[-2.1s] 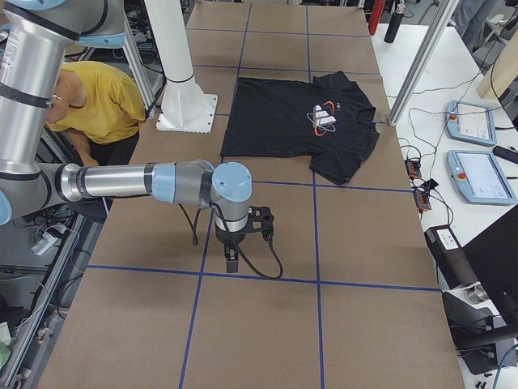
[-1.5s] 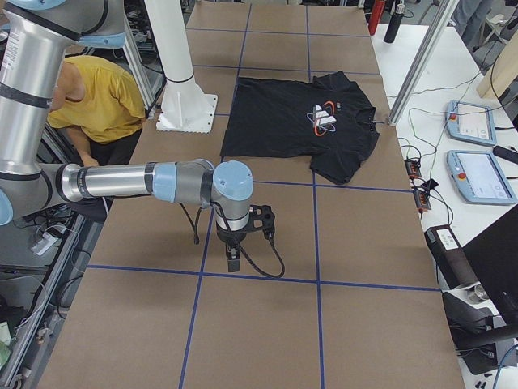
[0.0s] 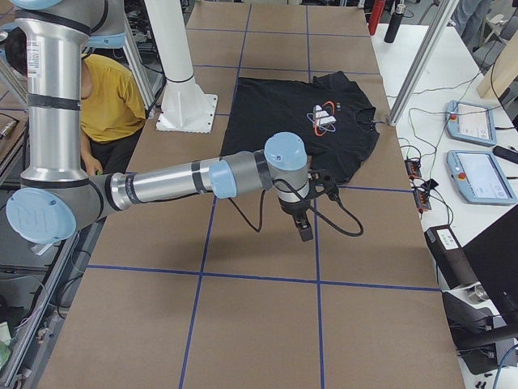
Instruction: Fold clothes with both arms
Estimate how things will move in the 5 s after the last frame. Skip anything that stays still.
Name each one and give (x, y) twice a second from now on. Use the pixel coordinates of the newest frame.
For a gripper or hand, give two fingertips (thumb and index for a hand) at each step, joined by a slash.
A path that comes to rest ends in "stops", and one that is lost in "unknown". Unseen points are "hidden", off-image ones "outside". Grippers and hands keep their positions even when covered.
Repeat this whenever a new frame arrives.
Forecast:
robot's left gripper: outside outside outside/(313, 6) (321, 2)/(312, 8) stops
robot's right gripper: (295, 211)/(305, 237) (322, 187)/(333, 211) (335, 169)/(341, 189) (343, 164)/(345, 183) (342, 168)/(344, 184) (343, 174)/(344, 183) (345, 178)/(345, 178) (349, 164)/(349, 164) (351, 137)/(351, 137) (351, 125)/(351, 125) (349, 123)/(349, 123)

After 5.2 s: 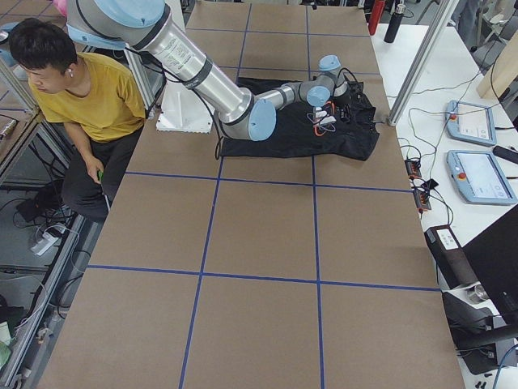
hand on the left: (103, 172)/(100, 183) (103, 172)/(100, 183) (103, 172)/(100, 183) (103, 172)/(100, 183) (103, 171)/(100, 183) (103, 171)/(100, 183) (103, 171)/(100, 183) (102, 171)/(100, 183) (99, 166)/(96, 176) (96, 160)/(91, 168) (91, 141)/(86, 149)
robot's left gripper: (323, 4)/(315, 11) (333, 10)/(328, 16) (341, 35)/(341, 41) (343, 56)/(343, 63) (341, 65)/(342, 72) (340, 69)/(341, 75) (340, 71)/(340, 76) (340, 72)/(340, 75) (342, 72)/(342, 72) (344, 71)/(344, 71) (343, 81)/(343, 81)
robot's right gripper: (349, 120)/(349, 123) (354, 106)/(352, 120) (345, 124)/(346, 140) (333, 144)/(336, 162) (331, 150)/(335, 167) stops

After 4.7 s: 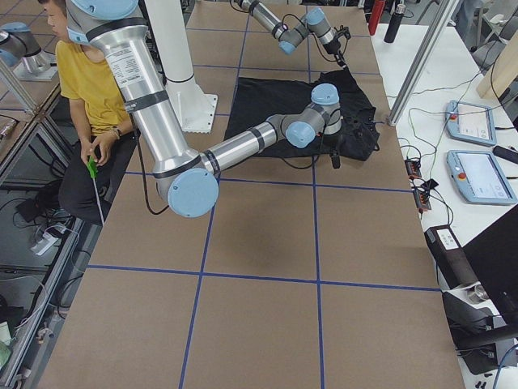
hand on the left: (95, 157)/(89, 165) (88, 132)/(84, 140) (82, 107)/(79, 113) (74, 79)/(68, 73) (68, 56)/(60, 38) (71, 59)/(63, 43) (85, 118)/(80, 117) (93, 154)/(91, 162) (94, 152)/(92, 161) (94, 151)/(94, 160) (94, 139)/(94, 147)
hand on the right: (91, 149)/(97, 165) (93, 153)/(99, 166) (95, 157)/(100, 168) (95, 157)/(101, 169) (96, 157)/(102, 169) (95, 157)/(103, 169) (94, 155)/(103, 166) (92, 149)/(102, 160) (90, 140)/(100, 150) (88, 130)/(97, 140) (85, 114)/(89, 123)
robot's left gripper: (346, 71)/(346, 71) (339, 88)/(339, 88) (337, 98)/(337, 98) (340, 97)/(340, 97) (337, 87)/(338, 94) (316, 70)/(314, 76) (290, 60)/(287, 65) (265, 68)/(262, 73) (248, 74)/(245, 80) (245, 74)/(242, 81) (241, 77)/(239, 83)
robot's right gripper: (333, 150)/(336, 167) (333, 150)/(336, 168) (333, 150)/(336, 167) (333, 149)/(337, 167) (332, 145)/(334, 163) (306, 135)/(305, 153) (265, 134)/(262, 151) (245, 137)/(241, 153) stops

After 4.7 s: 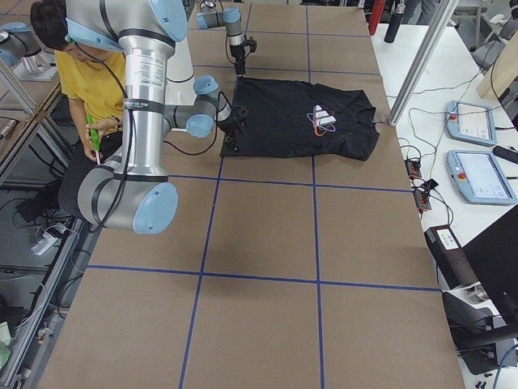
hand on the left: (95, 151)/(95, 160) (93, 132)/(94, 140) (92, 114)/(94, 120) (96, 106)/(98, 111) (100, 110)/(103, 115) (100, 118)/(101, 125) (99, 123)/(99, 132) (99, 128)/(98, 137) (98, 131)/(96, 140) (96, 131)/(93, 139) (94, 131)/(91, 139)
hand on the right: (87, 126)/(96, 136) (84, 106)/(85, 115) (80, 87)/(74, 94) (78, 79)/(69, 85) (78, 98)/(72, 105) (81, 138)/(79, 148) (83, 150)/(81, 161) (84, 153)/(84, 166) (83, 156)/(85, 168) (80, 155)/(81, 167) (77, 155)/(78, 166)
robot's right gripper: (242, 135)/(238, 151) (242, 134)/(238, 151) (242, 134)/(238, 151) (242, 134)/(238, 151) (242, 135)/(238, 151) (240, 136)/(236, 152) (236, 139)/(232, 156) (230, 142)/(224, 157) (226, 149)/(222, 160) stops

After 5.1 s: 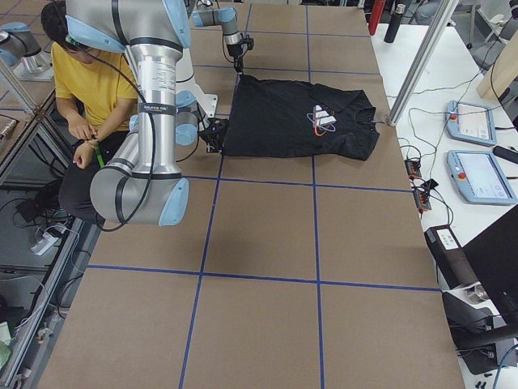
black printed T-shirt: (299, 120) (299, 119) (290, 116) (275, 111) (261, 107) (264, 110) (271, 114) (277, 115) (283, 116) (287, 116) (289, 117)
hand on the left: (93, 130)/(91, 139) (94, 135)/(91, 143) (93, 140)/(91, 148) (92, 145)/(90, 153) (92, 151)/(89, 158) (90, 157)/(88, 165) (89, 163)/(86, 171) (88, 163)/(85, 172) (88, 164)/(85, 172) (89, 164)/(86, 172) (91, 165)/(88, 173)
hand on the right: (76, 155)/(77, 165) (81, 158)/(82, 169) outside outside outside outside outside outside outside (94, 182)/(102, 190) (95, 185)/(103, 193)
robot's left gripper: (242, 79)/(242, 80) (242, 79)/(242, 79) (242, 69)/(242, 70) (242, 48)/(241, 49) (224, 36)/(224, 36) (217, 37)/(217, 38) (244, 55)/(244, 55) (272, 54)/(272, 54) (289, 50)/(289, 50) (305, 61)/(305, 62) (314, 68)/(314, 68)
robot's right gripper: (224, 151)/(223, 154) (224, 151)/(224, 151) (228, 136)/(228, 136) (225, 118)/(225, 119) (191, 98)/(191, 98) (190, 100)/(190, 101) (214, 102)/(214, 103) (240, 102)/(240, 102) (260, 105)/(260, 105) (281, 110)/(281, 111) (304, 116)/(304, 116)

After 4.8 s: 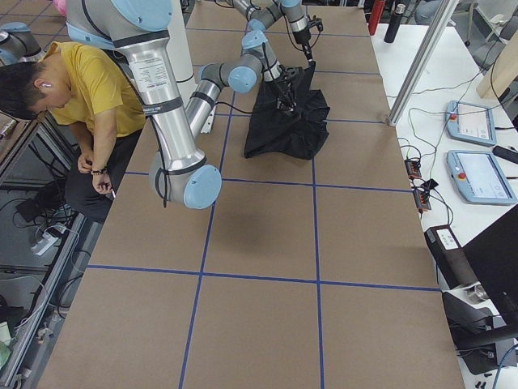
hand on the left: (91, 165)/(87, 173) (92, 166)/(90, 174) (93, 168)/(93, 176) (94, 168)/(93, 178) (94, 166)/(91, 180) (93, 165)/(89, 181) (90, 166)/(86, 179) (88, 167)/(84, 176) (87, 166)/(84, 173) (93, 159)/(90, 167) (99, 152)/(97, 161)
hand on the right: (95, 185)/(102, 193) (96, 185)/(104, 194) (97, 186)/(105, 194) (99, 186)/(106, 194) (100, 184)/(107, 192) (98, 181)/(105, 190) (95, 179)/(98, 187) (91, 177)/(92, 184) (89, 174)/(87, 182) (88, 172)/(87, 181) (86, 170)/(87, 180)
robot's left gripper: (311, 66)/(311, 66) (319, 71)/(319, 71) (324, 77)/(324, 78) (325, 82)/(325, 82) (328, 77)/(328, 82) (323, 64)/(318, 72) (298, 57)/(291, 63) (275, 71)/(270, 76) (269, 78)/(264, 83) stops
robot's right gripper: (295, 113)/(295, 114) (319, 122)/(319, 123) (328, 137)/(328, 137) (325, 147)/(325, 147) (324, 144)/(322, 149) (322, 133)/(318, 147) (316, 129)/(313, 144) stops

